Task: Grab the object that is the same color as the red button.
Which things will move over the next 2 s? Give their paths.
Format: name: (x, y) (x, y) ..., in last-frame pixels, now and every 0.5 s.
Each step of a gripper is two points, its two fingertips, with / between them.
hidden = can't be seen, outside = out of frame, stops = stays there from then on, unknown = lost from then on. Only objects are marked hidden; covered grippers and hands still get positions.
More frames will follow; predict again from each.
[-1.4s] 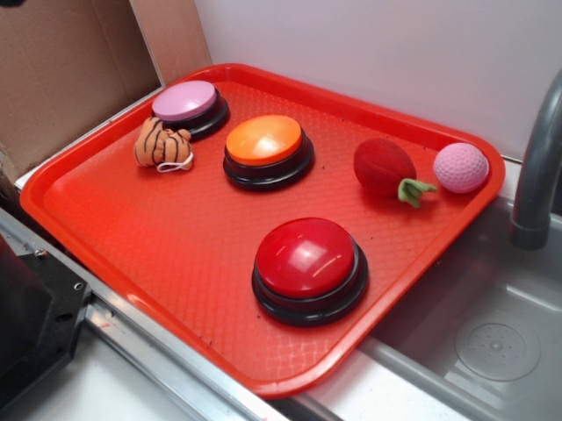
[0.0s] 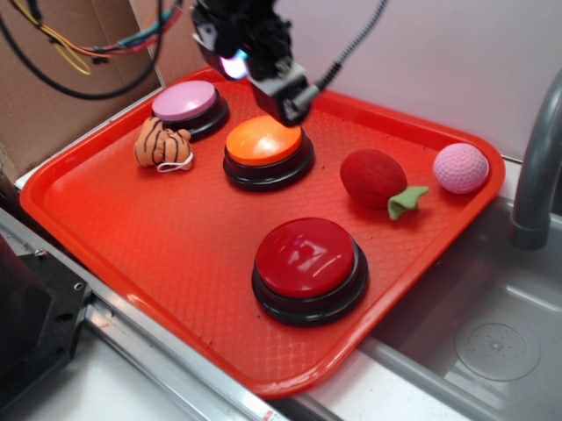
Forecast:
red plush radish with green leaves: (379, 182) (379, 182) (369, 177) (345, 162) (320, 147)
robot's right gripper: (251, 77)/(297, 109) (337, 134)/(378, 166) (361, 162)/(401, 197) (366, 176)/(397, 206) (323, 138)/(347, 160)

